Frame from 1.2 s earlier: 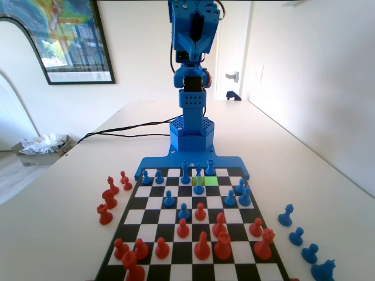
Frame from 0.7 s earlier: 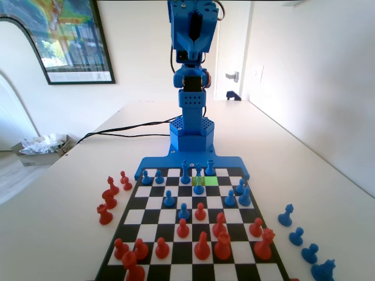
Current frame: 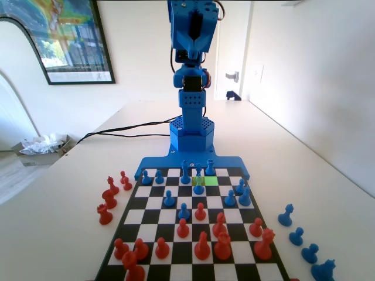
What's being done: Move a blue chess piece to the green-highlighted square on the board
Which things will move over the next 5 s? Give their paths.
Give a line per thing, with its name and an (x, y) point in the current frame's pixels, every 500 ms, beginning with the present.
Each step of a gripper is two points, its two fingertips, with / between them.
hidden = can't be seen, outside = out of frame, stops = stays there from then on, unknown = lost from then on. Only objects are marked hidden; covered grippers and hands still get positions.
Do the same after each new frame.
gripper: (199, 75)/(199, 75) (209, 74)/(209, 74) (189, 99)/(189, 99) (188, 119)/(188, 119) (200, 145)/(197, 148) (205, 159)/(201, 162) (204, 168)/(200, 171) (200, 171)/(197, 175) (202, 176)/(198, 179) (203, 179)/(199, 182) (202, 177)/(201, 179)

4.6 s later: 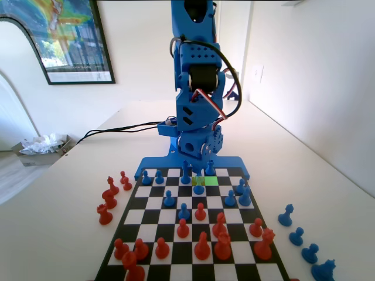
tall blue chess piece: (199, 174) (203, 169) (207, 164) (209, 169) (211, 174) stops
gripper: (203, 180)/(200, 183) (202, 176)/(201, 178) (209, 166)/(207, 167) (217, 176)/(215, 178) (215, 179)/(214, 181) (216, 183)/(211, 188) (215, 173)/(210, 178) (223, 156)/(223, 156) (208, 91)/(208, 91) (196, 77)/(196, 77) (198, 75)/(198, 75)

